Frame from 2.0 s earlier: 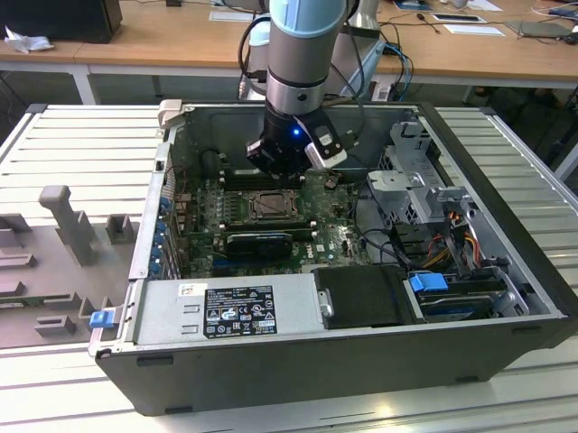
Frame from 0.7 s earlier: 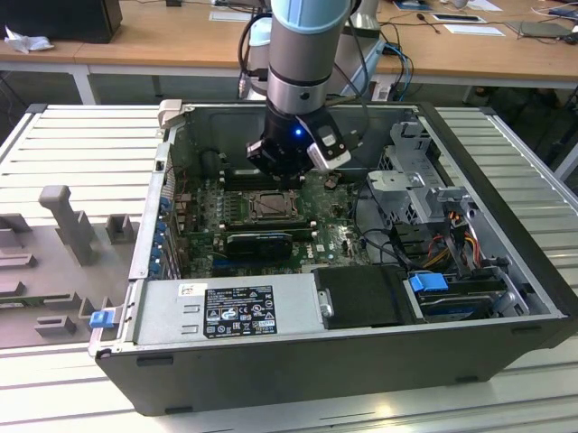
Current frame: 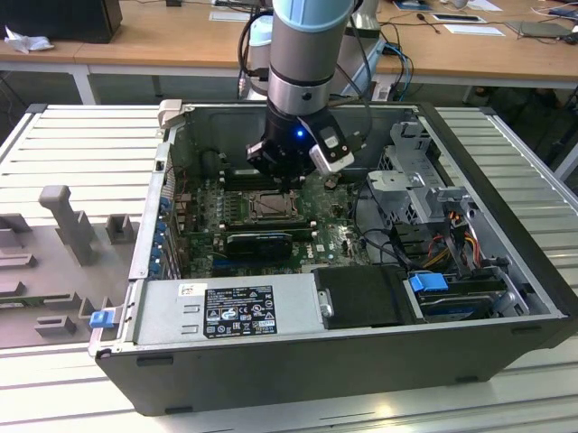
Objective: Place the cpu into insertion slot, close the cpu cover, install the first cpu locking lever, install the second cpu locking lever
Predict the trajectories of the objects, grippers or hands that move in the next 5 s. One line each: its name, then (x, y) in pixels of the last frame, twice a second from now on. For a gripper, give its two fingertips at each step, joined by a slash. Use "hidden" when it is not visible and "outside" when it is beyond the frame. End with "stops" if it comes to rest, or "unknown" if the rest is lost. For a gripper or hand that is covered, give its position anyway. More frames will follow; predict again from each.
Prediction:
gripper: (284, 191)/(284, 191) (285, 190)/(285, 190) (285, 196)/(284, 196) (285, 201)/(284, 201) (285, 206)/(285, 206) (286, 210)/(286, 210) (286, 211)/(286, 211) (286, 213)/(286, 213) (284, 214)/(284, 214) (272, 213)/(272, 213) (264, 217)/(263, 217)

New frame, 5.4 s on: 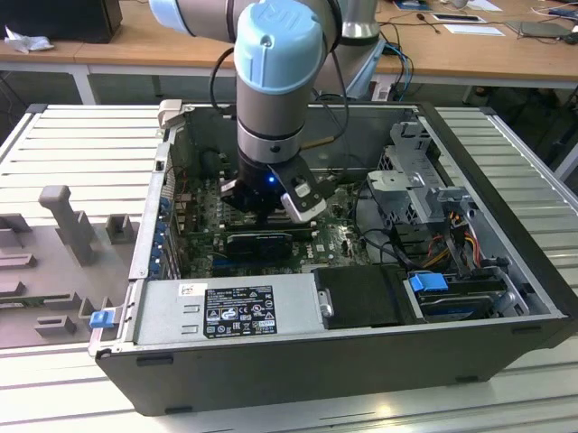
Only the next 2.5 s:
gripper: (262, 221)/(262, 221) (255, 221)/(255, 221) (251, 221)/(250, 221) stops

